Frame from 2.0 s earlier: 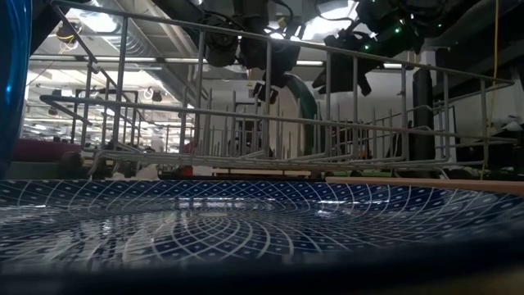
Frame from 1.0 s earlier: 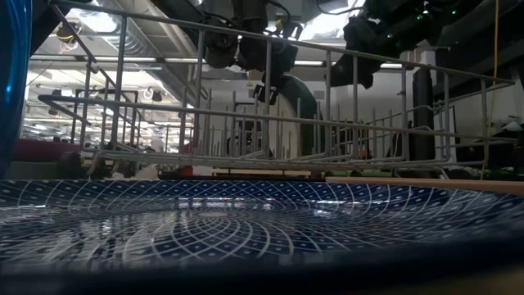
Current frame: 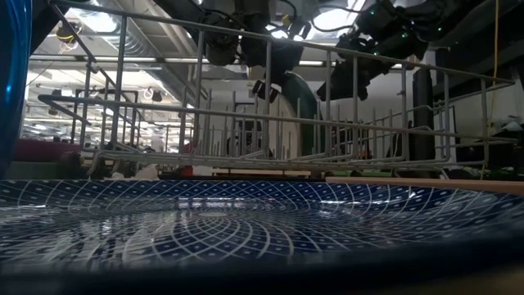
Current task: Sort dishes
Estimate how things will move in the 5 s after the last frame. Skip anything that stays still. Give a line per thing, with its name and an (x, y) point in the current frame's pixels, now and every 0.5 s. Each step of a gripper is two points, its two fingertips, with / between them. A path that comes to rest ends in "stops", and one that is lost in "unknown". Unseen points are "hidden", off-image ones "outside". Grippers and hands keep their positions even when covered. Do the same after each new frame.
robot's left gripper: (292, 74)/(297, 64) (287, 77)/(292, 67) (289, 76)/(294, 66) (299, 75)/(305, 66) (302, 74)/(309, 64) (318, 58)/(328, 48) outside outside outside outside outside
robot's right gripper: (318, 89)/(321, 94) (315, 81)/(316, 89) (312, 96)/(315, 102) (312, 97)/(316, 103) (316, 99)/(318, 106) (340, 92)/(341, 99) (369, 61)/(369, 73) (403, 19)/(394, 38) outside outside outside

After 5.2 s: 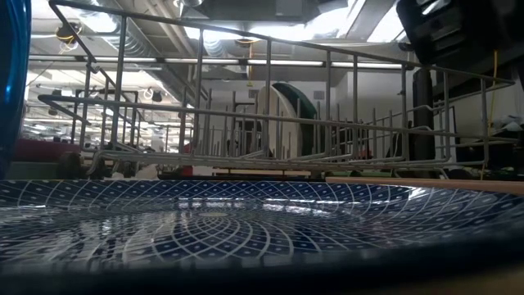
blue patterned plate: (229, 231) (229, 231) (201, 229) (173, 226) (151, 200) (140, 139) (139, 108) (146, 97) (189, 74) (213, 54) (235, 38)
robot's right gripper: outside/(519, 4) outside/(444, 114) (493, 123)/(425, 98) (404, 169)/(350, 132) (375, 226)/(331, 184) (339, 211)/(312, 185) (320, 177)/(311, 168) (341, 144)/(331, 138) (447, 51)/(428, 50) outside outside

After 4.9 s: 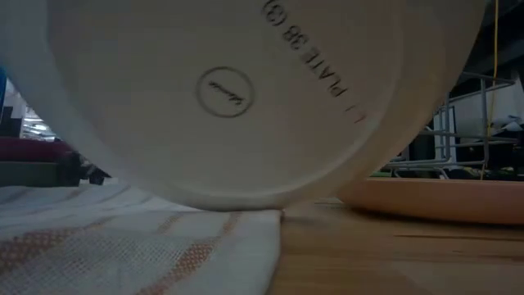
blue patterned plate: (229, 41) (254, 28) (261, 25) (255, 25) (260, 25) (279, 27) (299, 29) hidden hidden hidden (257, 2)

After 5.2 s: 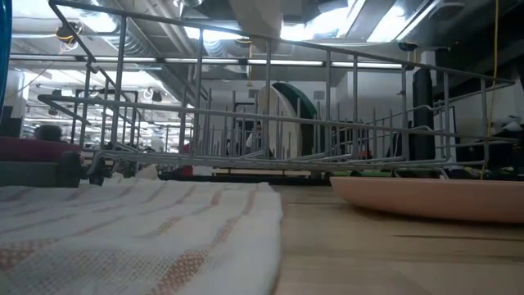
blue patterned plate: (257, 2) (242, 35) (242, 63) (247, 86) (245, 98) (241, 105) (244, 119) (244, 124) stops
robot's left gripper: outside (232, 18)/(232, 18) (239, 44)/(239, 44) (244, 61)/(244, 61) (242, 63)/(242, 63) (237, 70)/(237, 69) (245, 96)/(247, 95) (247, 100)/(249, 99) (247, 106)/(259, 100) (235, 101)/(248, 96) (231, 71)/(244, 66)

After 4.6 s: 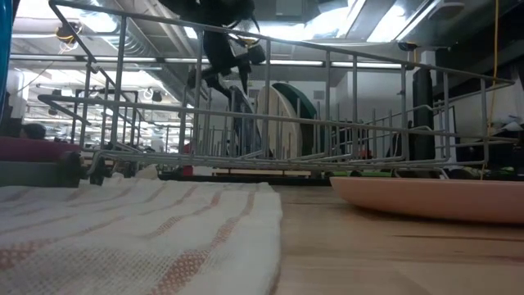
salmon pink plate: (454, 198) (454, 198) (454, 198) (454, 198) (454, 198) (454, 198) (454, 198) (463, 194) (464, 175) (436, 95) (407, 24)
robot's left gripper: (233, 98)/(246, 93) (234, 59)/(245, 53) (240, 8)/outside outside outside outside outside outside outside outside outside

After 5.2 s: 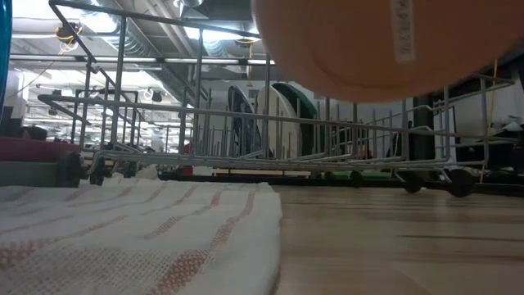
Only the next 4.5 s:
salmon pink plate: (393, 8) (370, 2) (366, 2) (370, 3) (380, 12) (381, 15) (408, 10) (444, 0) (406, 10) (355, 25)
robot's left gripper: outside outside outside outside outside outside outside outside outside (351, 13)/(351, 12)

